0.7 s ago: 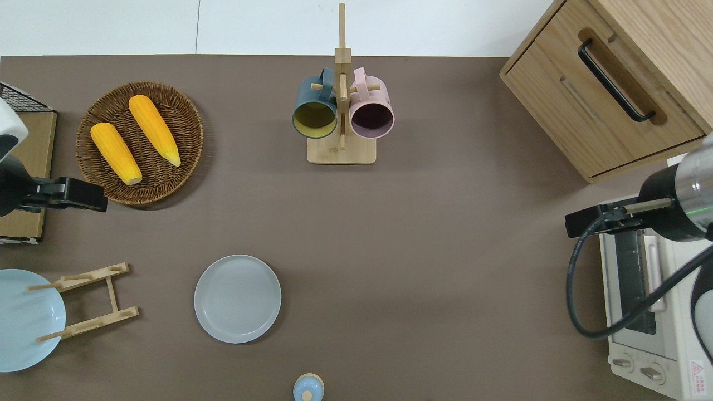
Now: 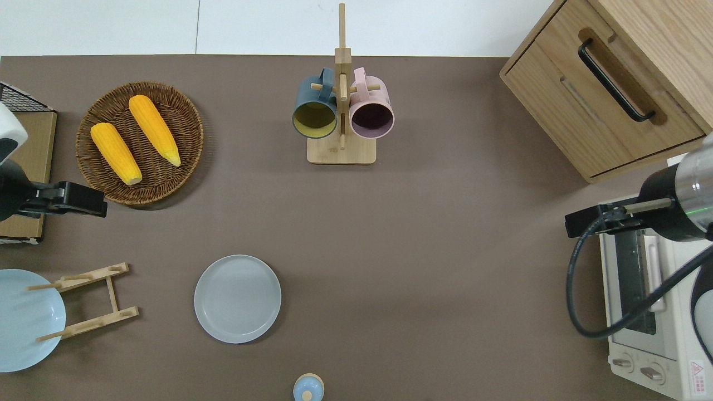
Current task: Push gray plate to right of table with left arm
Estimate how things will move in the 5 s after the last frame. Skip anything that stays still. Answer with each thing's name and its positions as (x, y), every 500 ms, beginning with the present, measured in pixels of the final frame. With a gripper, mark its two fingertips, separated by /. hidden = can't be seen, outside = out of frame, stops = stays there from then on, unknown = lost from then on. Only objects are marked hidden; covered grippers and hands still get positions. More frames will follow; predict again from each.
gray plate: (237, 299) (237, 299) (237, 299) (237, 299) (237, 299) (237, 299) (238, 299) (240, 299) (241, 300) (251, 299) (284, 294)
left gripper: (106, 205)/(106, 212) (127, 228)/(127, 235) (148, 251)/(148, 258) (167, 273)/(167, 280) (188, 288)/(188, 294) (210, 302)/(210, 307) (216, 305)/(216, 311) (217, 305)/(217, 312) (218, 305)/(218, 312) (227, 303)/(227, 309) (262, 298)/(262, 304)

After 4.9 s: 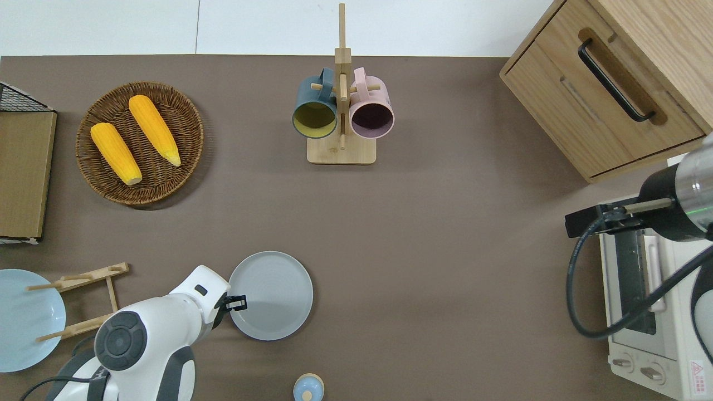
gray plate: (270, 295) (323, 289) (377, 283) (421, 278) (443, 273) (465, 269) stops
left gripper: (246, 300)/(246, 305) (304, 295)/(305, 301) (362, 290)/(364, 296) (409, 286)/(411, 291) (433, 280)/(435, 285) (457, 274)/(458, 279) (434, 265)/(435, 270) (397, 254)/(399, 260) (308, 245)/(309, 252) (226, 249)/(226, 256) (179, 254)/(178, 262)

